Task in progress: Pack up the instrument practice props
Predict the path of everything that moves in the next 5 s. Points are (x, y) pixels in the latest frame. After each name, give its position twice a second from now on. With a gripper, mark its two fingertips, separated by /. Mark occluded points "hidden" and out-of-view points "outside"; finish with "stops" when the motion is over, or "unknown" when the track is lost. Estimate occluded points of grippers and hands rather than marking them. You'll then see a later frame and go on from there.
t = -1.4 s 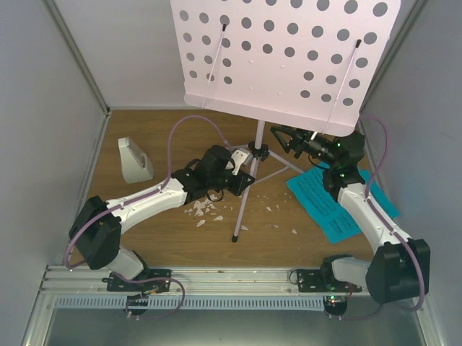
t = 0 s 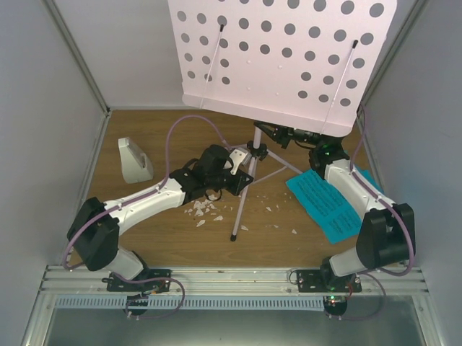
pink perforated music stand: (275, 86) (262, 84) (272, 89) (282, 109) (282, 136) (274, 148) (260, 155) (251, 158) (244, 160) (236, 161) (235, 161)
robot's left gripper: (249, 177)/(252, 179) (244, 170)/(247, 172) (241, 170)/(244, 172) (232, 176)/(235, 178) (229, 187)/(232, 189) (228, 191)/(231, 193) (224, 191)/(227, 193) (220, 192)/(223, 193) (212, 185)/(215, 186) (210, 185)/(215, 187) (206, 170)/(227, 177)
robot's right gripper: (255, 122)/(256, 117) (246, 127)/(247, 123) (246, 132)/(248, 129) (252, 144)/(254, 143) (253, 161)/(254, 162) (251, 168)/(252, 170) (244, 170)/(246, 172) (238, 172)/(240, 175) (238, 170)/(244, 176) (255, 161)/(270, 163) (280, 162)/(302, 163)

